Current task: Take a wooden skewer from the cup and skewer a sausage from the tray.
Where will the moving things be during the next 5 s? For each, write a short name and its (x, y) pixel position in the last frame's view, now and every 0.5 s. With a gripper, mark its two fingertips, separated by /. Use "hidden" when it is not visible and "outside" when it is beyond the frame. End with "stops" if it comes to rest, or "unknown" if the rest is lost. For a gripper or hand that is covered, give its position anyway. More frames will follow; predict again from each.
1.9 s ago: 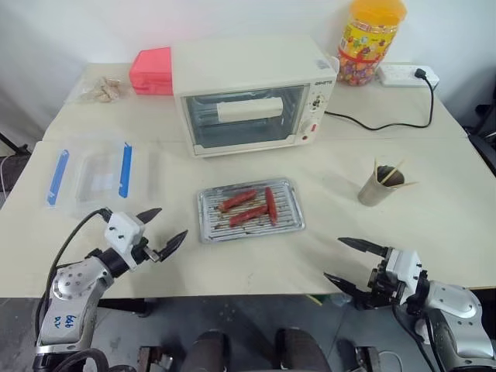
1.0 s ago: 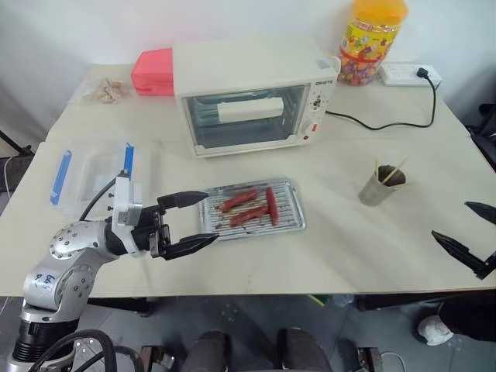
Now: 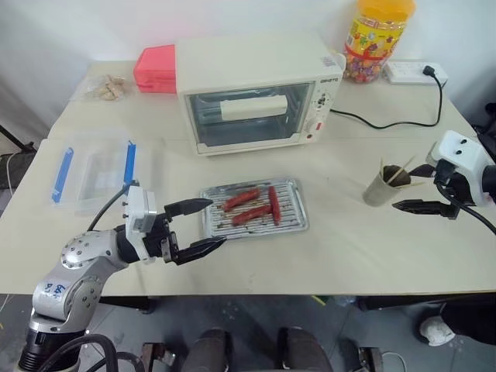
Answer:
wooden skewer: (397, 189) (395, 187) (393, 185) (394, 162) (425, 120) (310, 205) (260, 218) (249, 218) (249, 219) (224, 208) (163, 212)
metal cup: (386, 186) (381, 184) (376, 181) (374, 179) (369, 177) (379, 180) (375, 179) stops
left gripper: (213, 202)/(227, 238) (213, 202)/(228, 237) (213, 202)/(228, 237) (213, 202)/(229, 238) (173, 221)/(189, 250) (129, 237)/(152, 261) (212, 205)/(226, 244) (241, 194)/(253, 233) (246, 216)/(250, 227) (209, 215)/(212, 220) (153, 219)/(157, 222)
right gripper: (408, 174)/(391, 205) (402, 178)/(394, 194) (399, 180)/(400, 185) (412, 153)/(411, 157) (454, 109)/(453, 114) (333, 200)/(332, 205) (289, 208)/(288, 213) (275, 208)/(274, 214) (275, 209)/(274, 215) (304, 192)/(305, 225) (323, 196)/(317, 231)

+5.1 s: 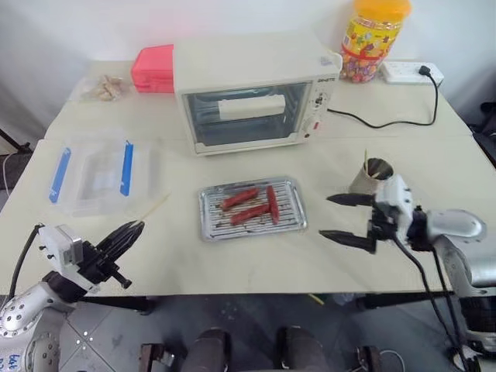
wooden skewer: (149, 213) (161, 208) (166, 209) (168, 210) (185, 222) (227, 234) (235, 234) (238, 235) (237, 235) (240, 236) (244, 236)
red sausage: (273, 205) (274, 205) (271, 202) (273, 190) (285, 181) (293, 222) (288, 224) (285, 227) (292, 225) (290, 227) (286, 229)
left gripper: (141, 220)/(145, 223) (153, 215)/(157, 218) (157, 216)/(161, 219) (160, 216)/(164, 220) (175, 226)/(179, 230) (212, 236)/(215, 241) (216, 236)/(219, 242) (218, 237)/(221, 243) (217, 238)/(220, 244) (219, 238)/(222, 244) (222, 239)/(225, 245)
right gripper: (325, 198)/(318, 232) (279, 195)/(263, 218) (276, 197)/(267, 215) (283, 193)/(279, 200) (297, 181)/(295, 189) (304, 215)/(306, 224) (299, 218)/(301, 227) (296, 220)/(298, 229) (301, 219)/(303, 228) (299, 220)/(301, 229) (295, 222)/(298, 232)

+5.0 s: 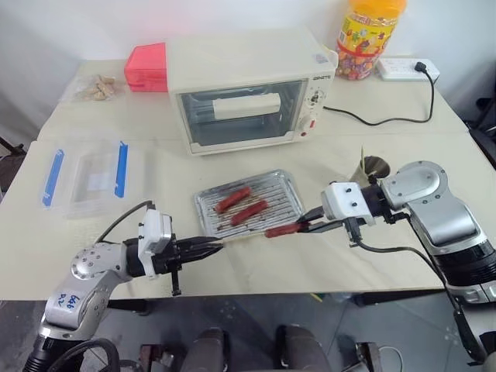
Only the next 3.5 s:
wooden skewer: (244, 236) (250, 236) (263, 231) (260, 230) (214, 227) (86, 185) (81, 146) (105, 178)
red sausage: (286, 229) (284, 230) (285, 228) (283, 226) (238, 216) (95, 156) (88, 129) (108, 160)
metal cup: (367, 177) (369, 177) (373, 178) (372, 178) (373, 178) (380, 181) (373, 179) (373, 179)
metal tray: (249, 207) (250, 207) (253, 206) (253, 206) (253, 206) (260, 207) (253, 208) (253, 208)
left gripper: (222, 239)/(225, 245) (229, 236)/(233, 243) (243, 228)/(246, 234) (241, 229)/(244, 234) (200, 230)/(203, 235) (80, 201)/(84, 202) (77, 157)/(82, 156) (76, 174)/(95, 171)
right gripper: (295, 222)/(298, 232) (293, 223)/(295, 232) (295, 222)/(297, 231) (296, 218)/(301, 234) (299, 204)/(310, 247) (319, 169)/(310, 215) (316, 174)/(304, 218) (317, 174)/(305, 219)

